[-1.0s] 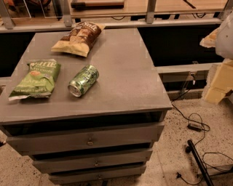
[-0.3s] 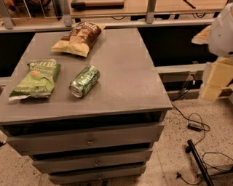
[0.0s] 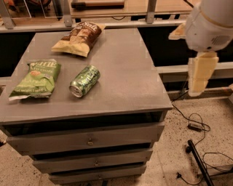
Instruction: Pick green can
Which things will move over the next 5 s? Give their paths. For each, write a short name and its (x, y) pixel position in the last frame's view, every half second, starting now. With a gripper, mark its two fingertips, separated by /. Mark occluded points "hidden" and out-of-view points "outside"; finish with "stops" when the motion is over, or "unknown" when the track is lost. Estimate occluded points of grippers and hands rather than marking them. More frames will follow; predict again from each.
green can: (84, 81) (84, 81) (84, 81) (84, 81) (84, 81) (84, 81) (84, 81) (84, 81) (84, 81) (83, 81) (80, 80)
robot gripper: (169, 38)/(193, 96) (132, 40)/(171, 83) (94, 45)/(141, 74) (71, 61)/(116, 85) (63, 76)/(104, 100) (63, 75)/(105, 97) (66, 69)/(109, 89) (65, 68)/(109, 84) (66, 69)/(108, 82) (70, 72)/(101, 85) (74, 72)/(96, 83)

